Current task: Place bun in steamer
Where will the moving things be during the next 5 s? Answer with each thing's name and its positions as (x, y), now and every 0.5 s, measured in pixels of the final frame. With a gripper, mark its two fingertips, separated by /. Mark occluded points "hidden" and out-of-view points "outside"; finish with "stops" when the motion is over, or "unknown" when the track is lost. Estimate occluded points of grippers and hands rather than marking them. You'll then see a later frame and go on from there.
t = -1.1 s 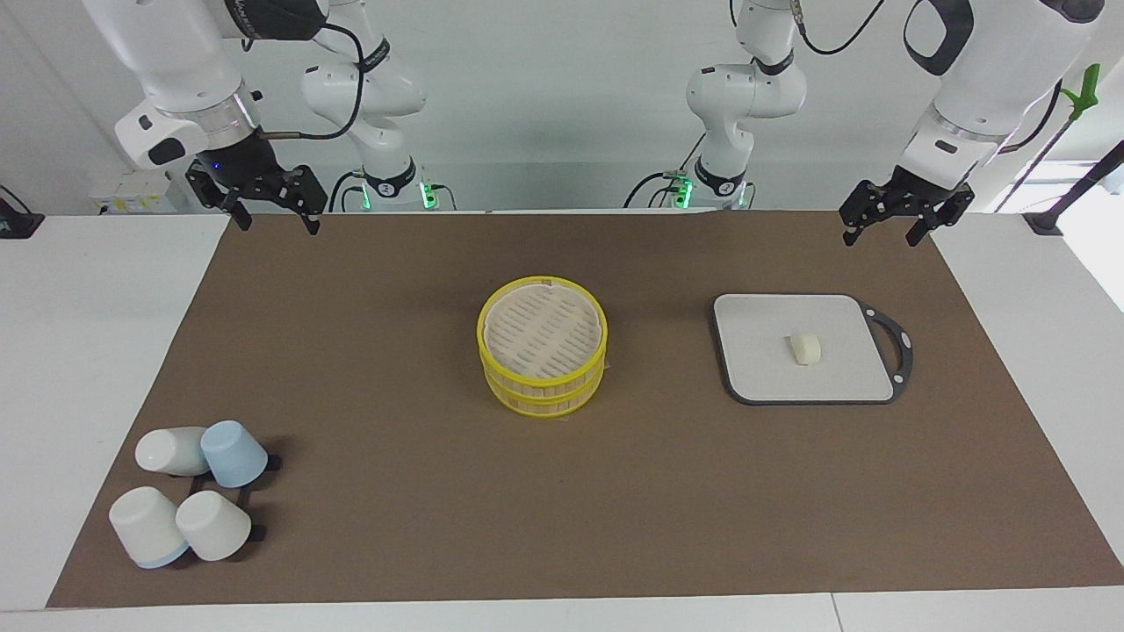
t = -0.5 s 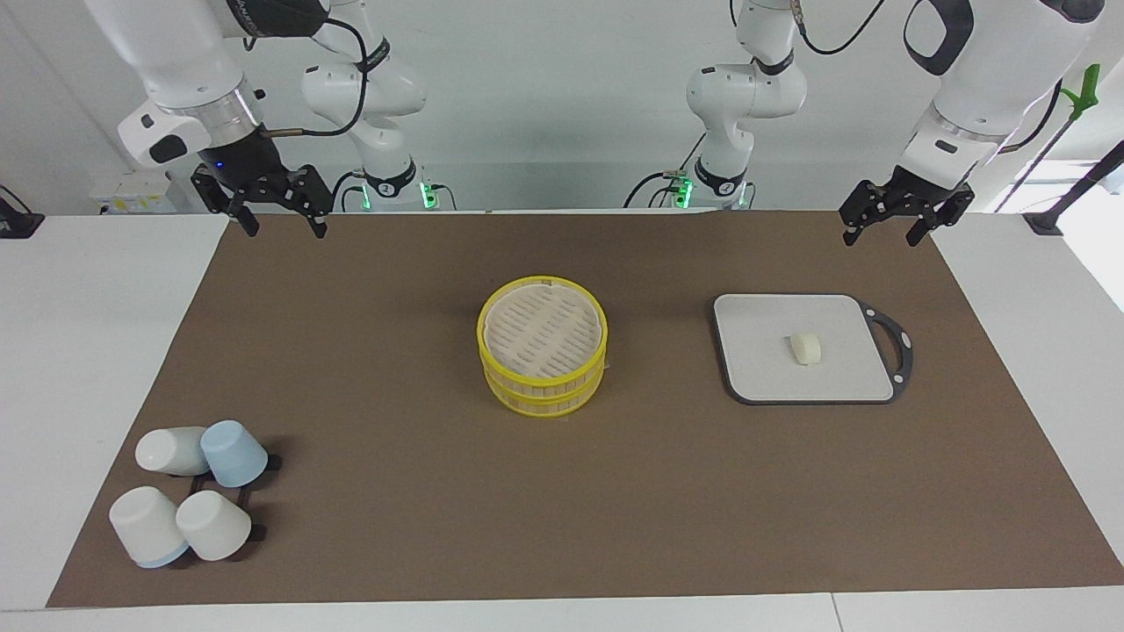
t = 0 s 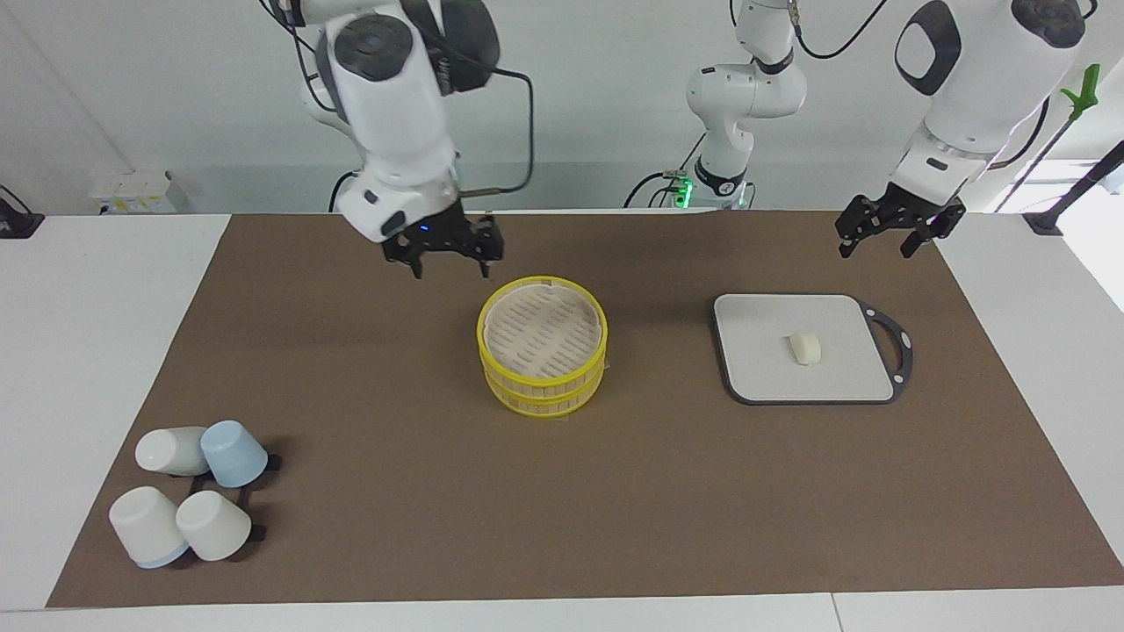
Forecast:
yellow-rimmed bamboo steamer lid: (543, 335) (543, 335) (543, 335) (543, 335) (541, 335) (506, 340) (377, 366) (309, 378) (304, 379) (331, 379) (419, 363)
small white bun: (804, 349) (804, 349) (804, 349) (804, 349) (814, 346) (845, 333) (780, 323) (617, 338) (560, 354) stops
robot's left gripper: (847, 255)/(904, 254) (807, 320)/(854, 317) (794, 354)/(838, 349) (786, 355)/(825, 351) (795, 351)/(812, 350) (832, 332)/(851, 330) (804, 323)/(824, 320) (586, 345)/(605, 341) (546, 363)/(564, 360) (541, 358)/(587, 349) (744, 309)/(793, 295)
robot's right gripper: (422, 275)/(483, 275) (571, 339)/(623, 340) (571, 342)/(622, 345) (575, 340)/(616, 342) (600, 342)/(607, 342) (585, 342)/(589, 343) (433, 357)/(438, 356) (380, 362)/(386, 361) (379, 362)/(384, 361) (380, 362)/(385, 361) (515, 345)/(520, 344)

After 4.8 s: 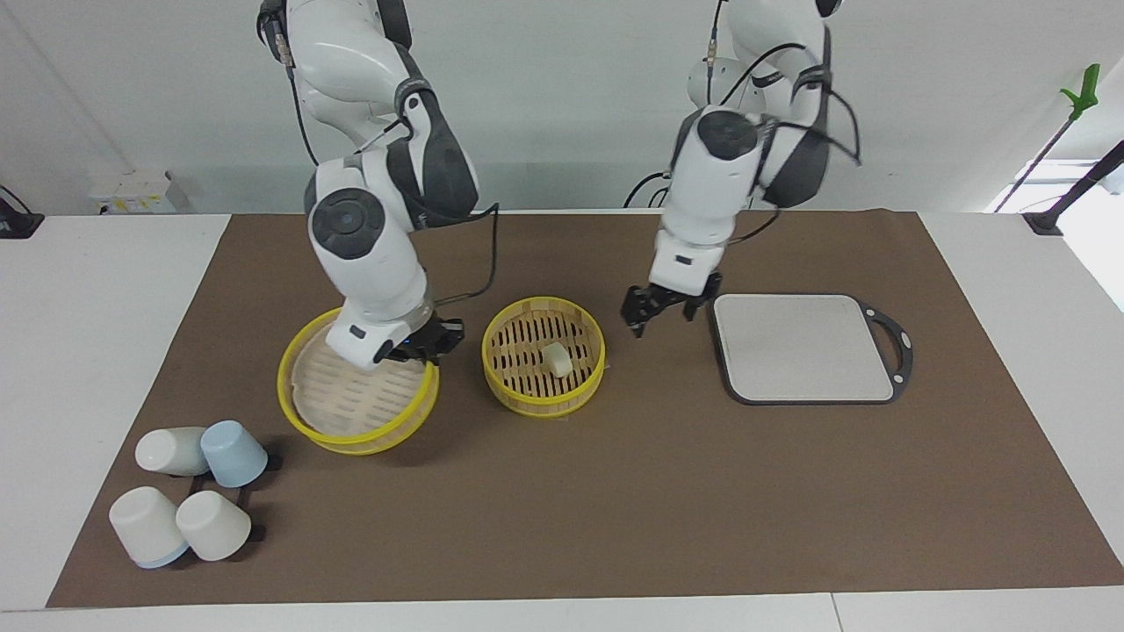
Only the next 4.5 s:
yellow-rimmed bamboo steamer lid: (358, 379) (509, 340) (541, 337) stops
robot's left gripper: (640, 335)/(686, 320) (834, 275)/(887, 268) (840, 249)/(896, 245) (847, 240)/(904, 235) (850, 231)/(907, 227) stops
robot's right gripper: (427, 363)/(433, 362) (596, 324)/(601, 323) (596, 340)/(600, 340) (602, 336)/(607, 336) (594, 336)/(607, 335) (487, 332)/(544, 336) (330, 288)/(391, 295) (272, 249)/(334, 254) (267, 257)/(328, 260) (257, 258)/(320, 261)

